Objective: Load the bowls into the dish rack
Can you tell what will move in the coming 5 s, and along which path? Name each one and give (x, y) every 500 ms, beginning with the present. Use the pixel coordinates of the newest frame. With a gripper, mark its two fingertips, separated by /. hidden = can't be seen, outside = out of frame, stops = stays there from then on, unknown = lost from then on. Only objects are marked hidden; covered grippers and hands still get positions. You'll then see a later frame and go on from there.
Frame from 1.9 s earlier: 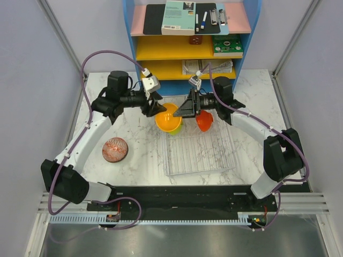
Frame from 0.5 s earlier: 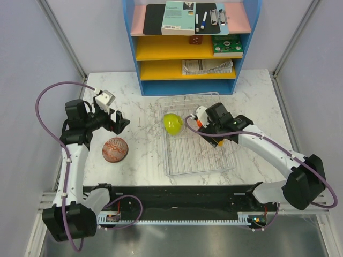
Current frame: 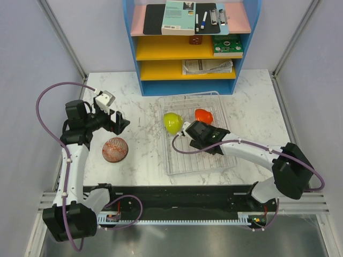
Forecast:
yellow-orange bowl: hidden (211, 139) (210, 141) (211, 141) hidden (211, 144) (211, 142) (210, 140) (208, 134) (209, 130) (209, 128)
white wire dish rack: (197, 133) (197, 132) (197, 132) (197, 132) (197, 132) (197, 132) (197, 132) (196, 130) (195, 123) (195, 118) (195, 117)
lime green bowl: (173, 123) (173, 122) (173, 122) (173, 122) (173, 122) (173, 122) (173, 122) (173, 119) (173, 112) (174, 107) (175, 105)
red-orange bowl: (204, 119) (204, 118) (204, 118) (204, 118) (204, 118) (204, 118) (204, 118) (204, 117) (203, 110) (204, 106) (205, 104)
robot's right gripper: (210, 144)/(216, 131) (208, 147)/(211, 134) (206, 153)/(210, 136) (208, 153)/(212, 135) (194, 145)/(201, 126) (188, 165)/(190, 144) (193, 174)/(193, 155) (190, 169)/(191, 150) (186, 159)/(187, 141) (185, 154)/(187, 135) (188, 151)/(189, 132)

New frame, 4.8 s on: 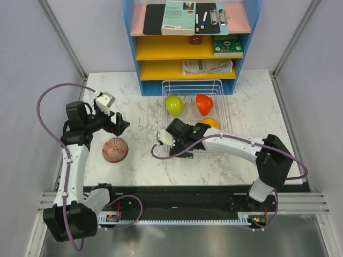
red and blue patterned bowl: (115, 149) (115, 149) (115, 149) (115, 149) (115, 149) (116, 150) (117, 147) (119, 135) (122, 121) stops
pale green bowl: hidden hidden hidden hidden hidden hidden hidden (120, 136) (122, 122) stops
robot's left gripper: (115, 113)/(129, 123) (115, 113)/(129, 123) (107, 120)/(122, 128) (108, 136)/(118, 148) (107, 137)/(115, 149) (111, 144)/(115, 150) (114, 144)/(114, 144) (115, 130)/(115, 130) (120, 116)/(120, 116) (117, 116)/(120, 119) (115, 115)/(118, 117)

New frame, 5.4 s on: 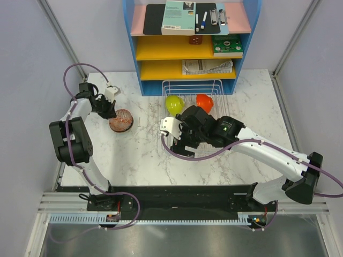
red and blue patterned bowl: (121, 120) (120, 119) (118, 118) (116, 118) (118, 120) (116, 118) stops
robot's left gripper: (116, 116)/(116, 116) (114, 113)/(114, 113) (112, 113)/(112, 113) (113, 114)/(113, 114) (116, 118)/(116, 118) (111, 113)/(111, 113) (108, 113)/(109, 114) (106, 115)/(108, 116) (105, 112)/(105, 112) (102, 112)/(108, 114) (105, 112)/(109, 113)

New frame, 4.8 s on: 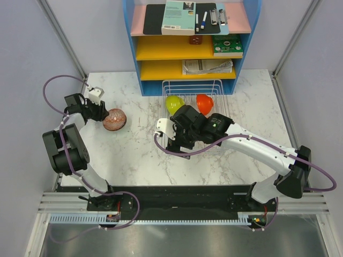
red and blue patterned bowl: (114, 119) (114, 119) (114, 119) (116, 118) (116, 118) (119, 114) (138, 116) (159, 118) (162, 120) (165, 122) (167, 123)
robot's left gripper: (104, 111)/(109, 113) (106, 112)/(109, 113) (108, 110)/(112, 112) (111, 111)/(112, 112) (111, 111)/(111, 111) (109, 105)/(109, 105) (139, 105)/(139, 105) (158, 106)/(158, 106) (162, 108)/(162, 108) (165, 110)/(165, 110) (167, 110)/(167, 110)
robot's right gripper: (177, 154)/(179, 134) (177, 154)/(179, 134) (177, 155)/(179, 134) (176, 155)/(179, 134) (176, 154)/(179, 134) (171, 147)/(177, 127) (170, 116)/(179, 106) (173, 120)/(177, 118) (173, 121)/(175, 120) stops

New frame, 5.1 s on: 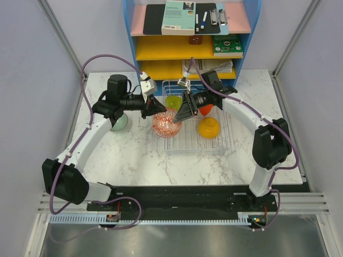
red and blue patterned bowl: (167, 123) (167, 123) (168, 123) (172, 120) (186, 117) (188, 119) hidden hidden hidden hidden (182, 129)
robot's left gripper: (167, 110)/(167, 110) (167, 108)/(167, 111) (164, 101)/(169, 116) (131, 90)/(140, 101) (106, 101)/(117, 107) (107, 103)/(118, 109) stops
robot's right gripper: (173, 122)/(174, 122) (173, 122)/(174, 122) (172, 122)/(174, 122) (176, 119)/(181, 117) (187, 117)/(195, 109) (185, 123)/(190, 111) (183, 125)/(185, 113) (182, 126)/(183, 114) (181, 136)/(183, 119) (180, 138)/(182, 120) (189, 126)/(194, 109)

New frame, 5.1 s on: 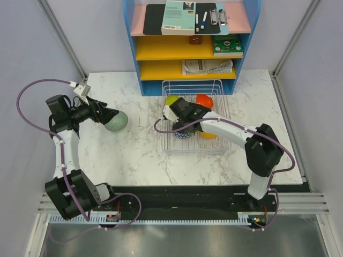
robot's left gripper: (107, 104)/(118, 111) (107, 103)/(118, 110) (107, 104)/(118, 111) (105, 104)/(117, 110) (104, 104)/(116, 109) (98, 106)/(112, 108) (91, 113)/(106, 111) (99, 119)/(113, 118) (103, 121)/(113, 121) (112, 120)/(112, 120) (126, 112)/(126, 112)
robot's right gripper: (192, 127)/(196, 109) (188, 129)/(192, 111) (187, 127)/(191, 110) (200, 127)/(205, 110) (205, 125)/(211, 108) (202, 126)/(209, 110) (187, 124)/(195, 106) (185, 130)/(192, 111) (184, 133)/(190, 114) (183, 133)/(189, 114) (170, 128)/(179, 111)

